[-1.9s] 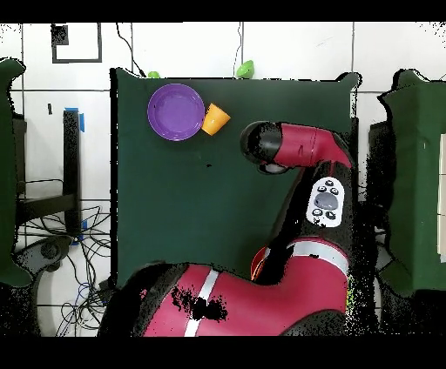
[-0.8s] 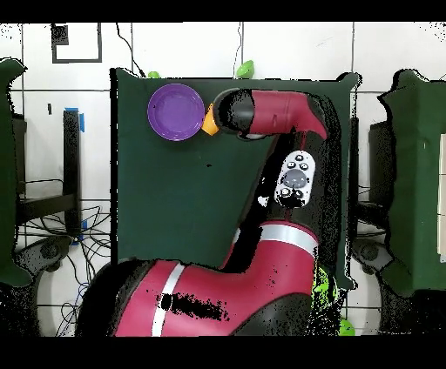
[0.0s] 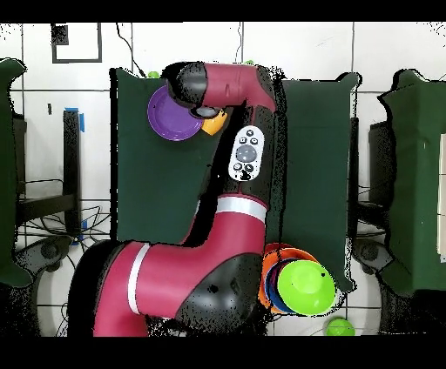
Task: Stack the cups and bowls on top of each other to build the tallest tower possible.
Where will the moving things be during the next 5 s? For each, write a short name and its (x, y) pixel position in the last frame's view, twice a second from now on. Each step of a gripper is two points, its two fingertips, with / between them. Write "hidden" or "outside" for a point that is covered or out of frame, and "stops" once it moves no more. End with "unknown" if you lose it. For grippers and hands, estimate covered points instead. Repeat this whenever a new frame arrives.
purple bowl: (176, 112) (176, 112) (176, 112) (177, 112) (177, 112) (178, 113) (176, 109) (179, 102) (224, 97) (245, 102) (250, 108)
orange cup: (215, 120) (215, 120) hidden hidden hidden hidden hidden (228, 140) stops
gripper: (216, 101)/(229, 102) (197, 102)/(210, 104) (191, 103)/(204, 104) (195, 110)/(207, 111) (196, 110)/(208, 111) (197, 108)/(205, 108) (197, 105)/(204, 106) (200, 102)/(206, 102) (246, 106)/(246, 106) (278, 119)/(278, 119) (273, 118)/(273, 118)

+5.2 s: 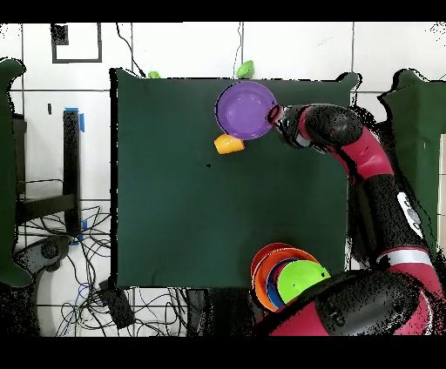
purple bowl: (246, 110) (262, 147) (287, 171) (302, 183) (319, 217) (299, 265) (284, 297) (275, 323) (275, 325) (277, 322) (281, 313)
orange cup: (229, 141) (231, 148) (227, 163) (221, 173) (217, 178) (218, 176) (219, 174) (222, 171) stops
gripper: (269, 120)/(269, 120) (287, 147)/(287, 147) (314, 168)/(314, 168) (335, 177)/(335, 177) (360, 212)/(360, 212) (330, 256)/(330, 256) (309, 292)/(309, 292) (301, 313)/(301, 313) (300, 317)/(300, 317) (300, 313)/(300, 313) (303, 303)/(303, 303)

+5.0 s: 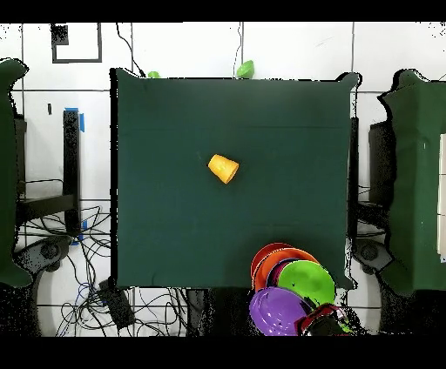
purple bowl: (281, 313) (281, 313) (282, 309) (289, 302) (296, 298) (299, 290) (302, 284) (305, 285) (309, 288) (310, 291) (306, 296)
gripper: (303, 303)/(303, 303) (301, 301)/(301, 301) (302, 298)/(302, 298) (312, 290)/(312, 290) (320, 286)/(320, 286) (323, 278)/(323, 278) (326, 273)/(326, 273) (329, 274)/(329, 274) (335, 278)/(335, 278) (335, 280)/(335, 280) (329, 285)/(329, 285)

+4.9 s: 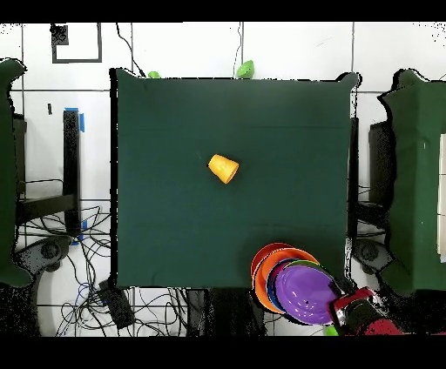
purple bowl: (307, 294) (300, 301) (302, 296) (298, 297) stops
green bowl: (305, 288) (305, 288) (301, 292) (296, 294) (296, 294) (296, 294) (296, 294) (296, 294) hidden (296, 294) (296, 294)
gripper: (329, 285)/(329, 285) (321, 291)/(322, 290) (316, 293)/(329, 286) (315, 293)/(329, 286) (315, 290)/(329, 283) (309, 284)/(324, 276) (307, 268)/(322, 259) (278, 232)/(292, 222) (243, 187)/(258, 176) (236, 160)/(251, 150) (249, 165)/(263, 157)

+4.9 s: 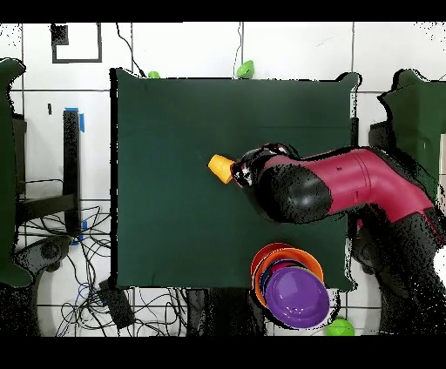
gripper: (243, 160)/(258, 151) (253, 172)/(267, 165) (247, 169)/(260, 161) (222, 152)/(235, 144) (226, 148)/(238, 140) (246, 148)/(259, 142) (242, 152)/(254, 146) (235, 151)/(247, 144) (240, 149)/(253, 143) (246, 161)/(258, 155) (241, 181)/(253, 176)

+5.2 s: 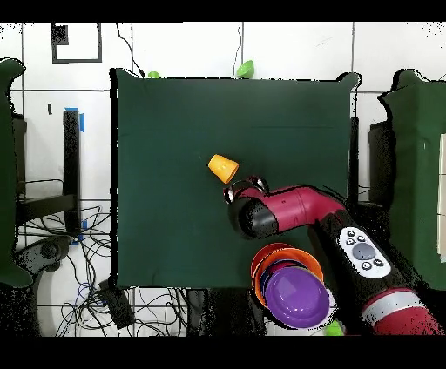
orange cup: (224, 168) (224, 168) (224, 168) (226, 164) (233, 155) (242, 156) (256, 168) hidden (275, 196) (293, 240) (295, 267)
gripper: (236, 184)/(248, 179) (220, 182)/(232, 178) (219, 181)/(231, 177) (223, 177)/(229, 176) (226, 168)/(228, 167) (236, 167)/(237, 167) (252, 186)/(254, 186) (250, 194)/(251, 194) (272, 210)/(272, 210) (289, 254)/(289, 254) (290, 295)/(290, 295)

